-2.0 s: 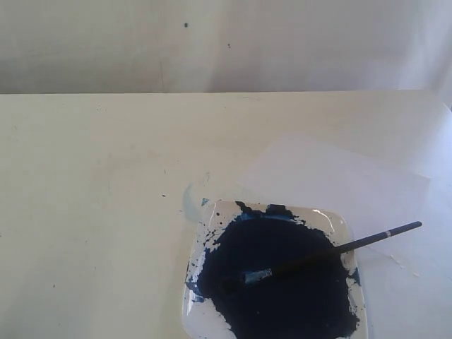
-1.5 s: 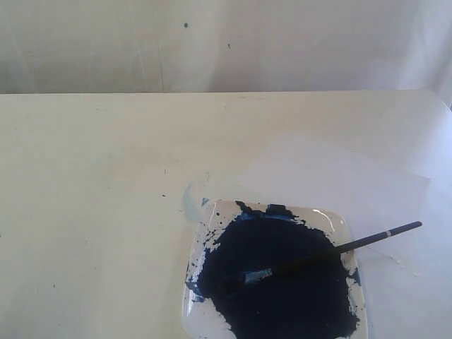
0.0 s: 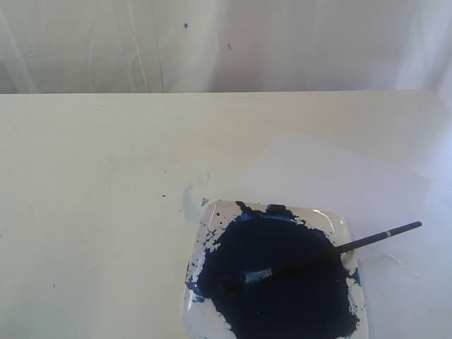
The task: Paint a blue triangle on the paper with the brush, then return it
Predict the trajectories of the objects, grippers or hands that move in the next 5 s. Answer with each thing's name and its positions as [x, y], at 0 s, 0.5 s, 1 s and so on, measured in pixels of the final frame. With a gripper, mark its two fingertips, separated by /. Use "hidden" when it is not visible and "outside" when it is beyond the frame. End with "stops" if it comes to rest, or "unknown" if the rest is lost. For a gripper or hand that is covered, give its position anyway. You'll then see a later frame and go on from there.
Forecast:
robot's right gripper: outside [402, 196]/[402, 196] [368, 225]/[368, 225] [368, 225]/[368, 225] [370, 202]/[384, 222] [372, 222]/[384, 244] [365, 222]/[375, 242] [361, 226]/[371, 246] [359, 228]/[368, 248] [357, 222]/[366, 241] [356, 229]/[365, 248]

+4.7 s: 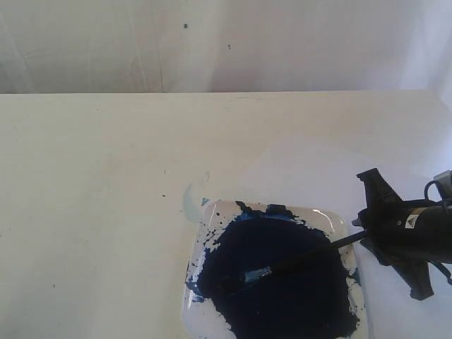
black paintbrush: [321, 250] [321, 250] [321, 251] [321, 251] [324, 238] [329, 214] [333, 191] [332, 146] [310, 146] [306, 132] [301, 124]
robot's right gripper: [357, 222]/[366, 241] [355, 223]/[363, 242] [354, 225]/[363, 244] [354, 228]/[362, 247] [356, 231]/[359, 239] [357, 232]/[360, 240] [361, 173]/[365, 180] [321, 90]/[329, 90] [297, 118]/[305, 115] [291, 91]/[299, 88] [289, 90]/[296, 85]

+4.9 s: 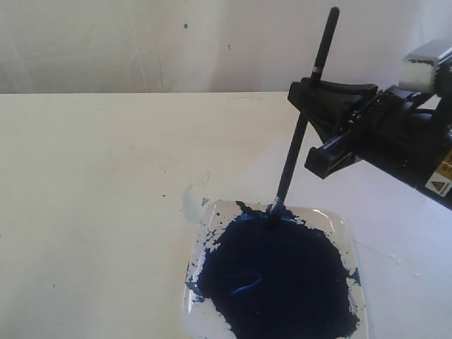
black paintbrush: [303, 117] [294, 144] [295, 143] [309, 135] [325, 143] [332, 133] [332, 133] [343, 115] [349, 108] stops
robot's left gripper: outside outside outside outside outside outside outside outside [140, 90]/[142, 90] [168, 72]/[170, 73] [71, 57]/[73, 58]
robot's right gripper: [289, 89]/[297, 85] [273, 125]/[280, 119] [276, 115]/[283, 109] [291, 104]/[298, 100] [315, 108]/[322, 106] [328, 94]/[335, 94] [328, 94]/[336, 94] [343, 63]/[351, 62] [343, 72]/[352, 71] stops

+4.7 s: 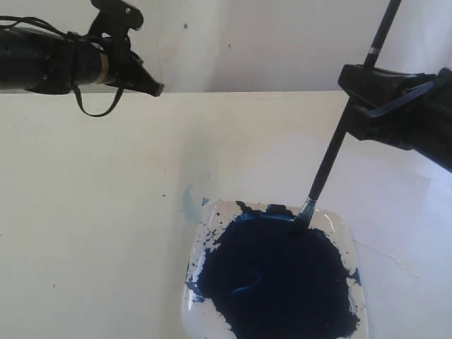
black paintbrush: [349, 108] [349, 109] [348, 116] [343, 136] [343, 132] [343, 132] [343, 132] [343, 132] [342, 121] [341, 95] [340, 68]
robot's left gripper: [141, 65]/[143, 66] [94, 131]/[96, 132] [221, 139]/[222, 139] [261, 169]/[262, 169] [255, 186]/[256, 187] [263, 161]/[264, 162] [260, 165]/[261, 166] [258, 171]/[259, 172] [256, 173]/[257, 175] stops
robot's right gripper: [344, 72]/[352, 71] [344, 72]/[352, 71] [344, 74]/[352, 74] [332, 100]/[340, 98] [331, 98]/[340, 95] [331, 98]/[340, 95] [331, 98]/[340, 95] [331, 98]/[340, 95] [331, 98]/[340, 95] [351, 53]/[361, 50] [340, 24]/[348, 23]

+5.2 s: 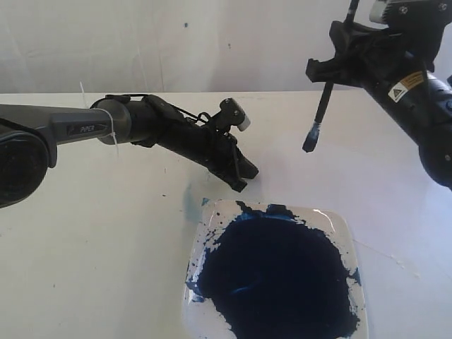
black paintbrush: [334, 66] [320, 78] [332, 83] [352, 85] [371, 75] [355, 64] [336, 75] [333, 81] [334, 86] [341, 86] [350, 82]
robot's right gripper: [331, 29]/[340, 28] [316, 53]/[323, 51] [315, 61]/[322, 59] [352, 56]/[360, 55] [369, 57]/[376, 55] [353, 17]/[361, 16] [334, 37]/[342, 37] [335, 49]/[343, 50] [332, 59]/[340, 59] [350, 60]/[358, 61] [355, 50]/[364, 51]

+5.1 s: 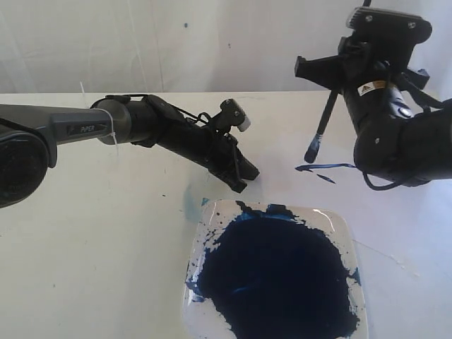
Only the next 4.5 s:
black paintbrush: [339, 78] [328, 83] [333, 88] [331, 89] [353, 97] [374, 103] [398, 105] [406, 98] [393, 98] [401, 66]
robot's right gripper: [344, 45]/[353, 45] [329, 51]/[337, 52] [334, 59]/[342, 60] [332, 58]/[340, 59] [355, 67]/[363, 68] [378, 73]/[387, 73] [401, 72]/[411, 73] [418, 53]/[428, 55] [392, 56]/[401, 56] [401, 21]/[410, 20]

